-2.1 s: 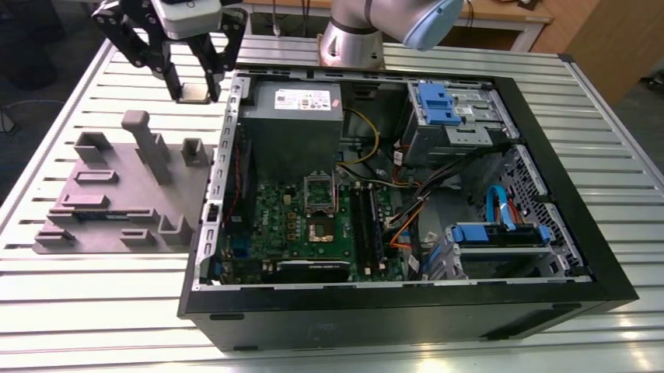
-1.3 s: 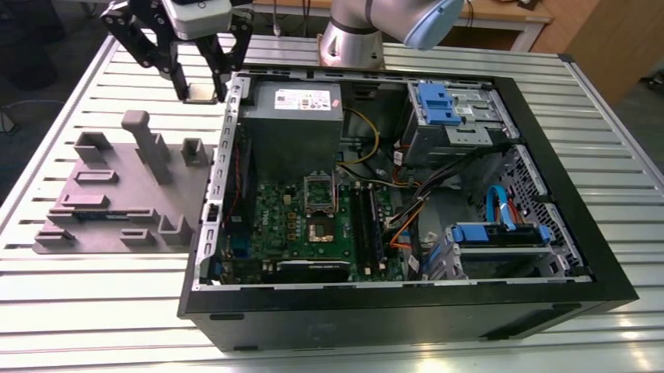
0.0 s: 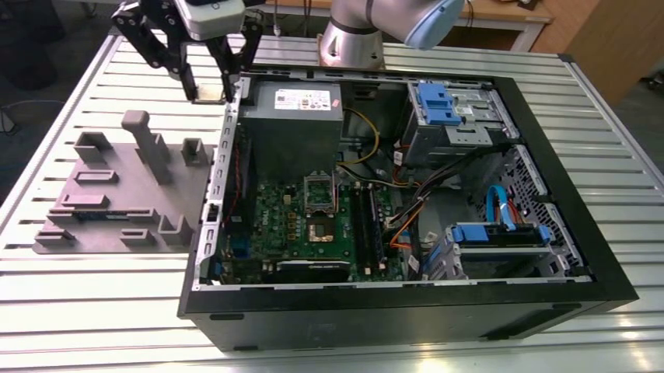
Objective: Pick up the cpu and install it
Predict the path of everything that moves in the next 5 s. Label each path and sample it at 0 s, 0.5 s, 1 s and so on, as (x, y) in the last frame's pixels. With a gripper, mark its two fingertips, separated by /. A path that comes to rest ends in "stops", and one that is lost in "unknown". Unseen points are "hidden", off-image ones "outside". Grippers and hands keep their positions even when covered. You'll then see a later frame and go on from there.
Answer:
square silver CPU chip: (209, 93) (211, 93) (213, 93) (215, 94) (218, 94) (220, 94) (223, 94) (226, 94) (233, 95) (242, 95) (255, 96)
gripper: (230, 101)/(197, 101) (231, 101)/(199, 101) (233, 101)/(200, 101) (235, 101)/(203, 101) (238, 102)/(206, 101) (241, 102)/(209, 101) (244, 102)/(211, 101) (245, 102)/(213, 101) (247, 102)/(215, 101) (255, 102)/(223, 101) (275, 102)/(243, 102)

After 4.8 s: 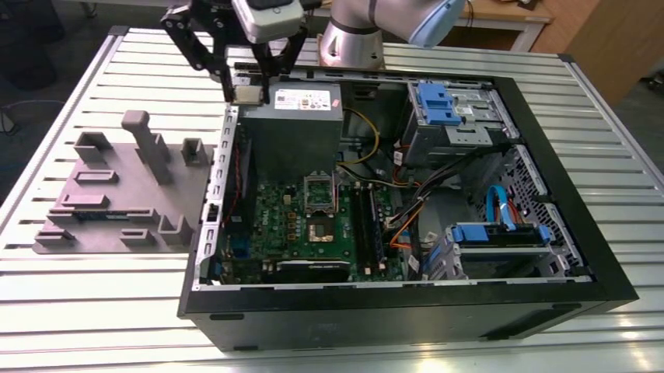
square silver CPU chip: (247, 95) (268, 97) (287, 99) (307, 101) (325, 102) (337, 104) (341, 105) (341, 105) (342, 106) (342, 109) (342, 113)
gripper: (267, 102)/(235, 102) (286, 103)/(254, 103) (305, 104)/(274, 104) (324, 106)/(293, 105) (342, 108)/(312, 107) (357, 109)/(327, 109) (358, 109)/(328, 109) (358, 109)/(328, 109) (358, 111)/(328, 110) (358, 115)/(328, 115) (358, 119)/(328, 119)

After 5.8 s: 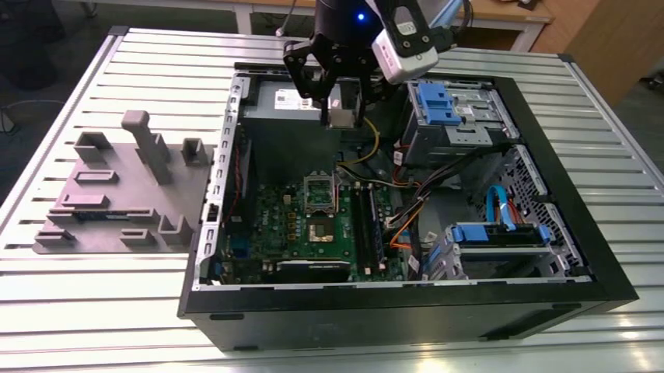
square silver CPU chip: (341, 119) (341, 119) (341, 120) (341, 121) (340, 121) (340, 122) (340, 124) (340, 126) (340, 131) (340, 137) (340, 143)
gripper: (357, 124)/(328, 123) (357, 123)/(328, 123) (357, 124)/(328, 124) (357, 125)/(328, 125) (357, 126)/(327, 126) (357, 127)/(327, 127) (356, 128)/(327, 128) (356, 130)/(327, 130) (357, 136)/(328, 136) (357, 142)/(328, 142) (357, 149)/(327, 149)

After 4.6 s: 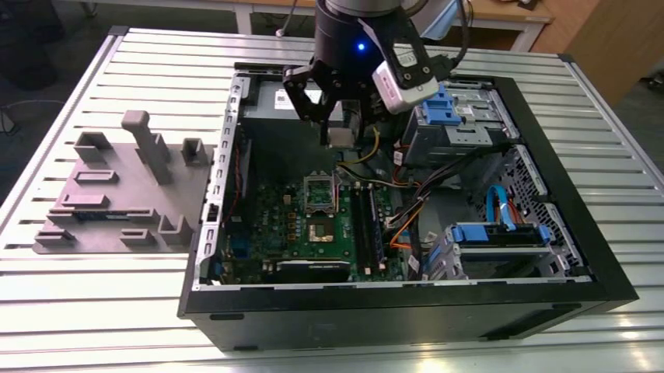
square silver CPU chip: (340, 138) (340, 145) (339, 153) (338, 160) (338, 167) (337, 174) (335, 185) (332, 191) (329, 195) (328, 200) (328, 205)
gripper: (357, 143)/(328, 143) (357, 151)/(327, 151) (356, 157)/(327, 158) (355, 163)/(326, 163) (355, 171)/(326, 171) (354, 178)/(326, 179) (353, 189)/(325, 189) (350, 195)/(322, 195) (346, 199)/(318, 199) (345, 203)/(318, 203) (345, 207)/(318, 207)

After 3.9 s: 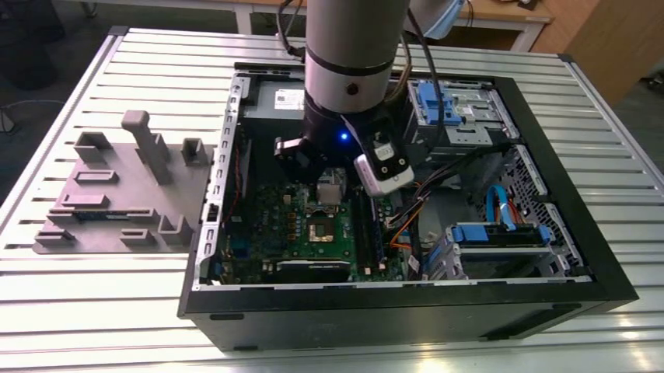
square silver CPU chip: (329, 194) (328, 199) (328, 204) (327, 209) (327, 214) (326, 218) (326, 221) (324, 221) (322, 224) stops
gripper: (346, 198)/(319, 198) (345, 202)/(318, 202) (345, 206)/(318, 206) (345, 214)/(318, 214) (344, 219)/(318, 219) (344, 222)/(318, 223) (343, 225)/(317, 225) (342, 225)/(317, 225) (338, 227)/(313, 228) stops

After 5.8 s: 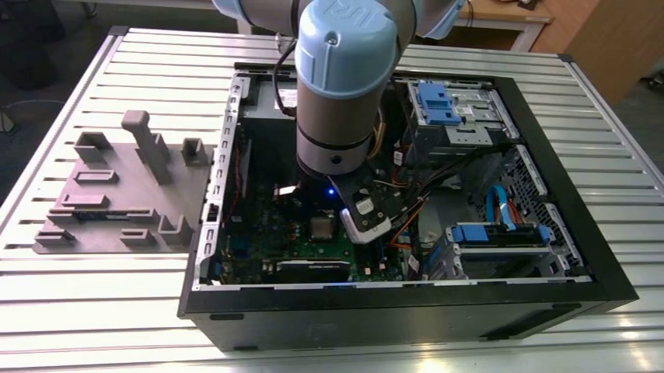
gripper: (338, 232)/(313, 233) (337, 232)/(313, 233) (337, 233)/(312, 233) (337, 233)/(313, 234) (338, 233)/(312, 233) (339, 233)/(310, 233) (340, 230)/(310, 230) (340, 225)/(311, 226) (333, 226)/(317, 226) (326, 226)/(325, 226) (325, 226)/(325, 226)

